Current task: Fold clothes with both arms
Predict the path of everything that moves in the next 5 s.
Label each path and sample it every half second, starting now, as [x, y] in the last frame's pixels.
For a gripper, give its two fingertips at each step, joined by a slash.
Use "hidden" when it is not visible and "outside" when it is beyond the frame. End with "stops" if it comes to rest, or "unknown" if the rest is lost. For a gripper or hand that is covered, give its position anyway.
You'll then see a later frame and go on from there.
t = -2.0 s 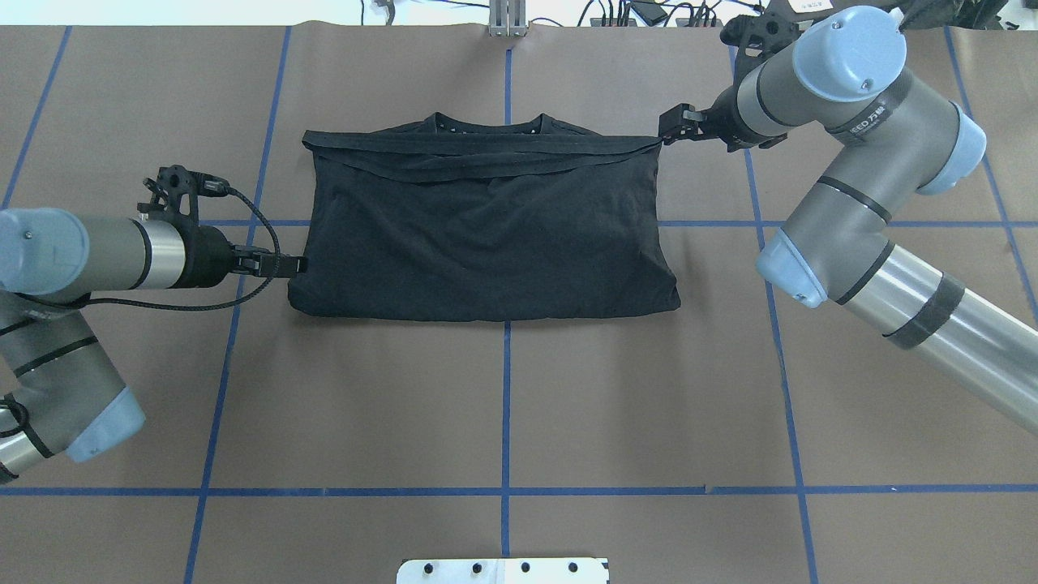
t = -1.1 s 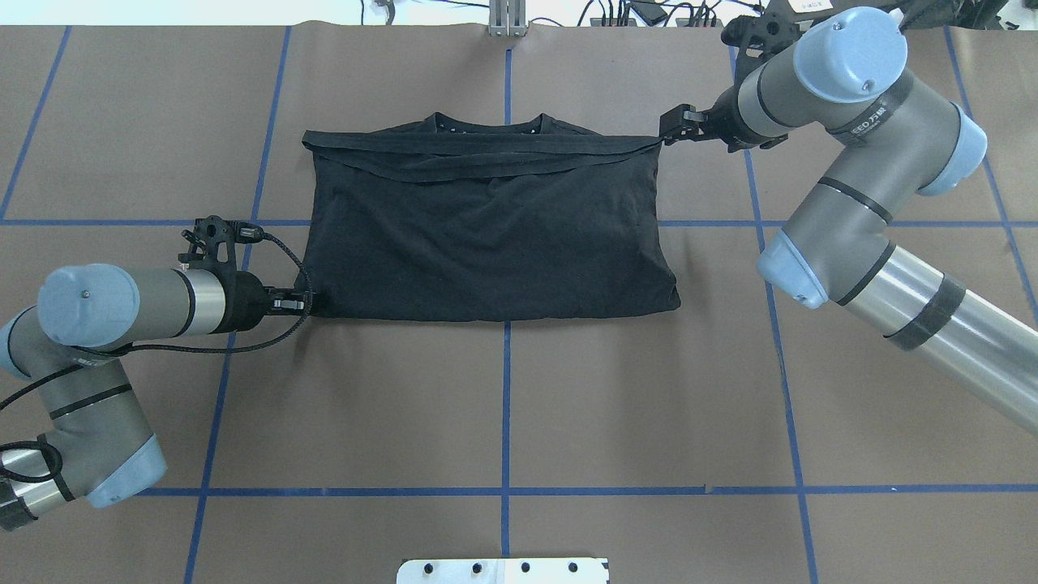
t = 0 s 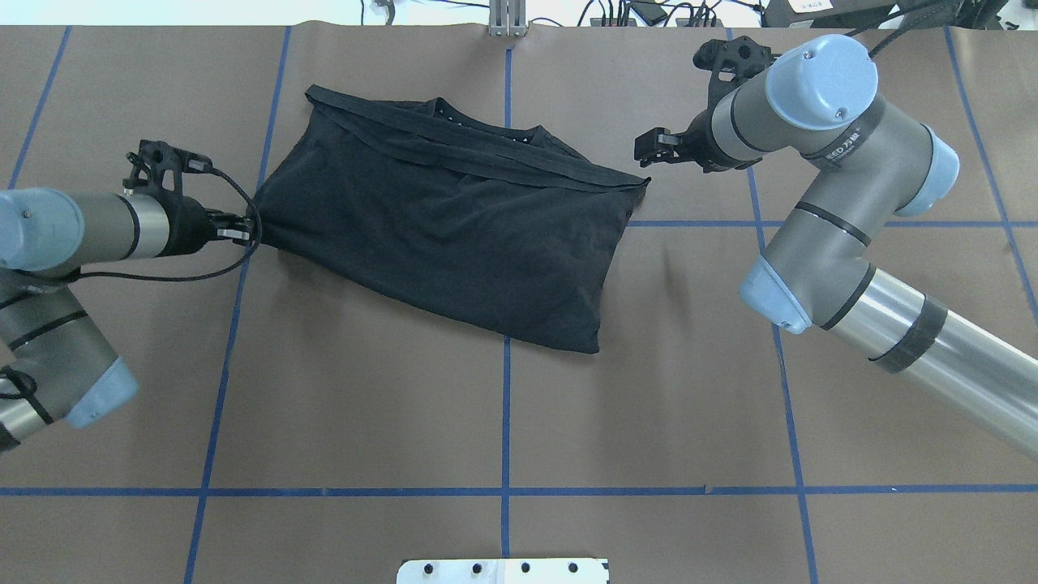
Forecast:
black T-shirt: [457, 217] [432, 204] [407, 190] stops
robot's left gripper: [261, 224]/[263, 224] [237, 118]/[239, 119] [224, 97]/[241, 105] [175, 114]/[220, 136] [168, 118]/[213, 139] stops
robot's right gripper: [643, 161]/[701, 166] [640, 162]/[697, 167] [625, 164]/[683, 170] [547, 147]/[602, 163] [514, 159]/[557, 179] [516, 178]/[552, 196] [518, 181]/[549, 196] [521, 185]/[540, 194] [520, 185]/[552, 194] [524, 186]/[554, 194] [536, 190]/[536, 190]

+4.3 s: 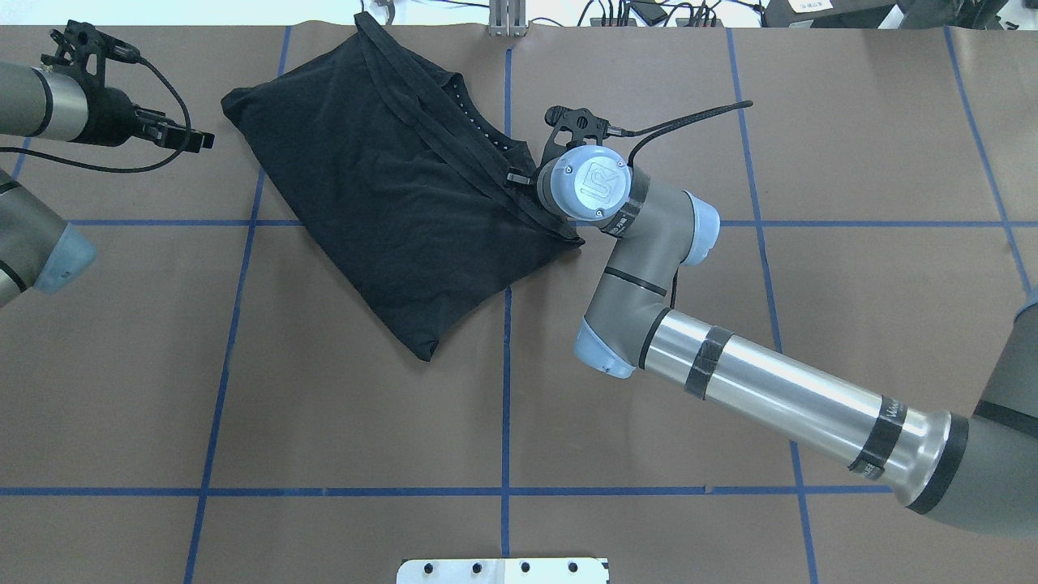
black T-shirt: [401, 187] [401, 187] [401, 187] [410, 196] [433, 226] [434, 237] [435, 248] stops
robot's right gripper: [521, 186]/[559, 196] [531, 188]/[542, 191] [534, 189]/[535, 189] [550, 203]/[551, 203] [554, 277]/[554, 277] [534, 331]/[535, 331] [529, 297]/[560, 301] [472, 261]/[534, 262] [474, 265]/[531, 258] [477, 264]/[531, 256] [486, 265]/[538, 254]

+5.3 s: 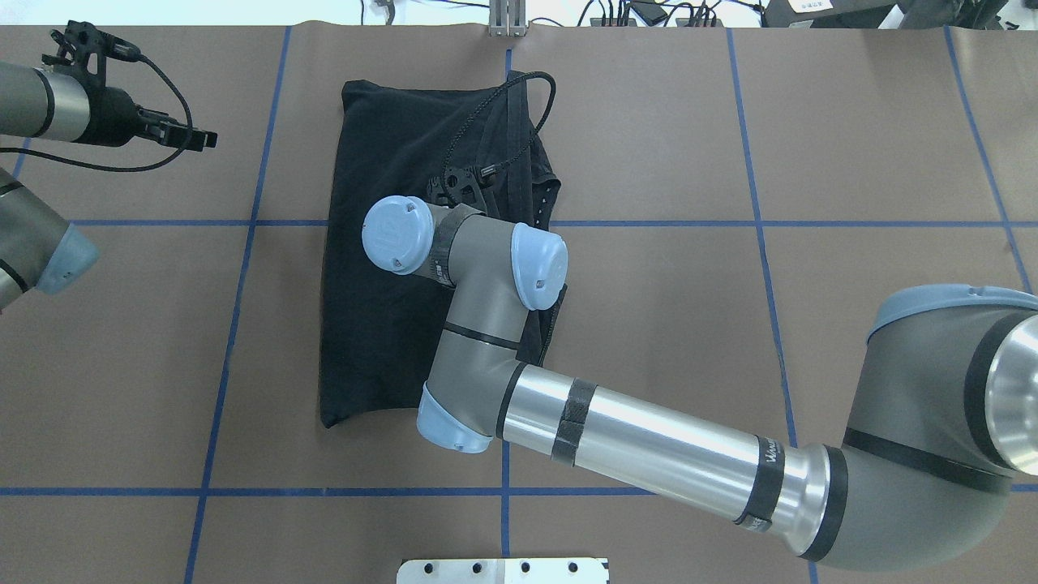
robot's right gripper: [491, 265]/[542, 252] [521, 257]/[573, 239] [569, 265]/[625, 244] [515, 245]/[574, 228] [495, 282]/[553, 273] [499, 331]/[555, 325] [521, 340]/[575, 332] [570, 347]/[627, 337] [592, 324]/[653, 311] [500, 235]/[559, 225] [477, 196]/[532, 190]

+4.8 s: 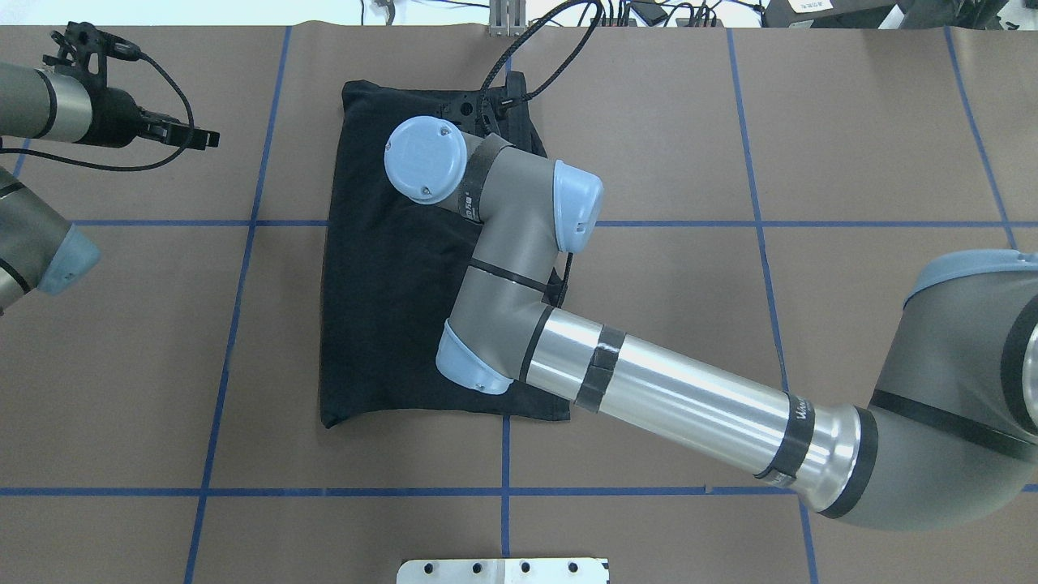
robot's left gripper: [173, 124]/[218, 140] [173, 123]/[219, 140] [173, 124]/[219, 140] [174, 124]/[219, 141] [174, 124]/[220, 140] [192, 125]/[238, 135] [242, 228]/[288, 229] [281, 352]/[327, 347] [305, 381]/[351, 374] [322, 398]/[359, 393] [328, 411]/[363, 407]
robot's right gripper: [481, 205]/[538, 197] [481, 198]/[535, 192] [492, 197]/[544, 189] [536, 178]/[587, 161] [604, 179]/[658, 158] [565, 173]/[627, 166] [570, 239]/[635, 244] [563, 272]/[629, 278] stops

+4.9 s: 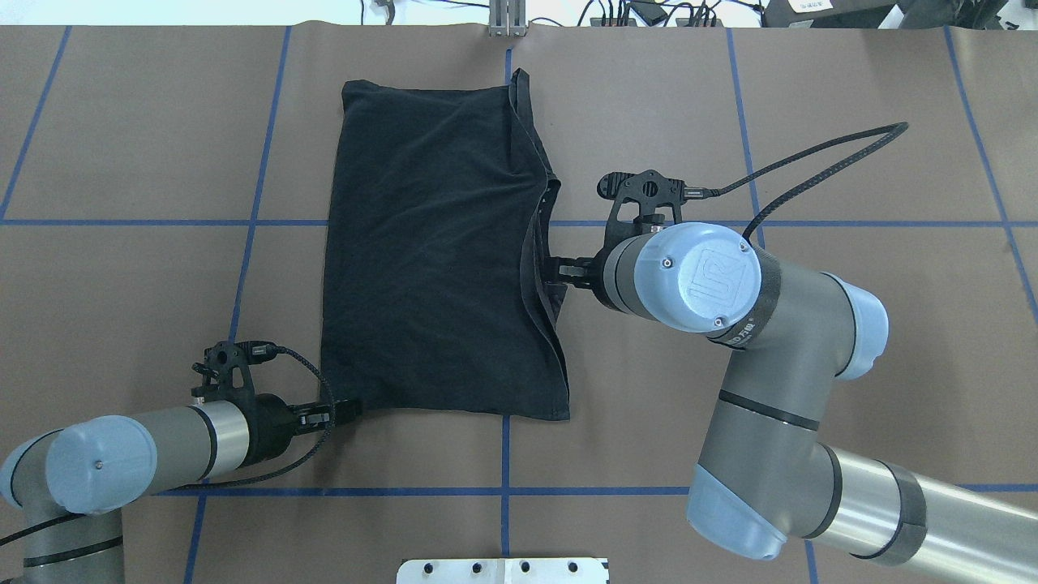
black T-shirt: [439, 253] [439, 253] [439, 253] [439, 253] [439, 253] [439, 253] [439, 253] [440, 253] [443, 257] [457, 275] [486, 316]
robot's left gripper: [326, 410]/[363, 406] [345, 410]/[351, 410] [348, 409]/[349, 409] [350, 409]/[351, 409] [351, 409]/[352, 409] [351, 409]/[353, 409] [351, 409]/[353, 409] [351, 409]/[353, 409] [352, 409]/[354, 409] [360, 407]/[361, 407] [378, 429]/[380, 428]
robot's right gripper: [563, 273]/[629, 279] [562, 274]/[629, 280] [542, 294]/[605, 304] [520, 295]/[579, 309] [515, 290]/[570, 304] [522, 294]/[569, 306] [530, 299]/[558, 306] [532, 304]/[553, 309] [544, 305]/[545, 306] [557, 320]/[558, 320] [581, 378]/[582, 378]

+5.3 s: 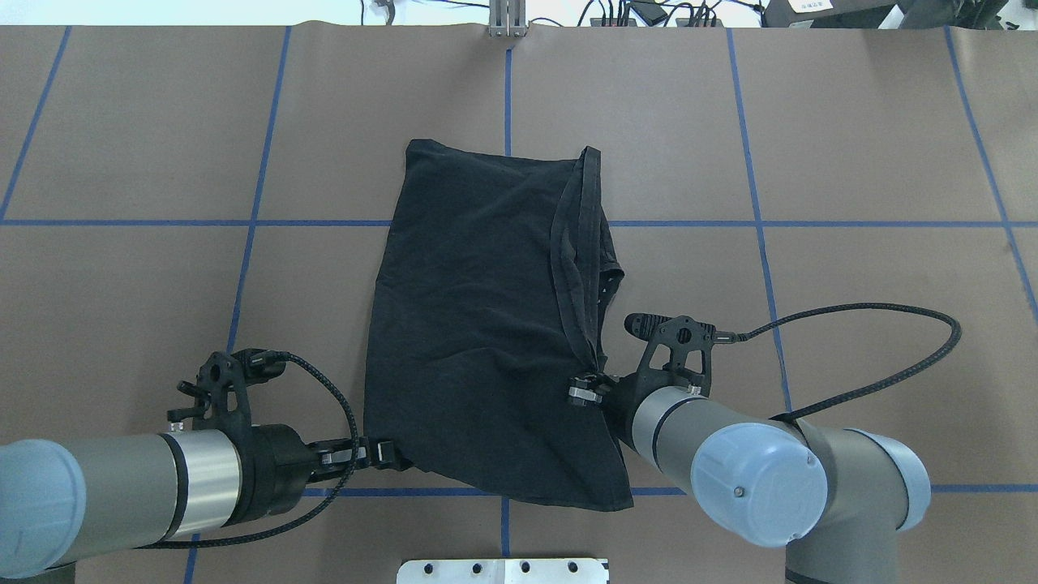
black T-shirt: [493, 328] [501, 300] [502, 271] [489, 245] [485, 232] [485, 226] stops
robot's left gripper: [392, 448]/[394, 448] [410, 408]/[412, 407] [386, 311]/[388, 311] [380, 209]/[382, 209] [402, 141]/[404, 140] [422, 128]/[424, 128] [413, 137]/[415, 137] [398, 137]/[423, 136] [306, 152]/[360, 158] [289, 157]/[343, 166] [287, 158]/[341, 166]
robot's right gripper: [590, 376]/[591, 376] [605, 323]/[606, 323] [586, 275]/[587, 275] [589, 245]/[591, 246] [580, 225]/[582, 225] [575, 208]/[577, 209] [574, 193]/[575, 193] [562, 168]/[584, 172] [532, 138]/[591, 150] [509, 192]/[570, 192] [475, 235]/[516, 232]

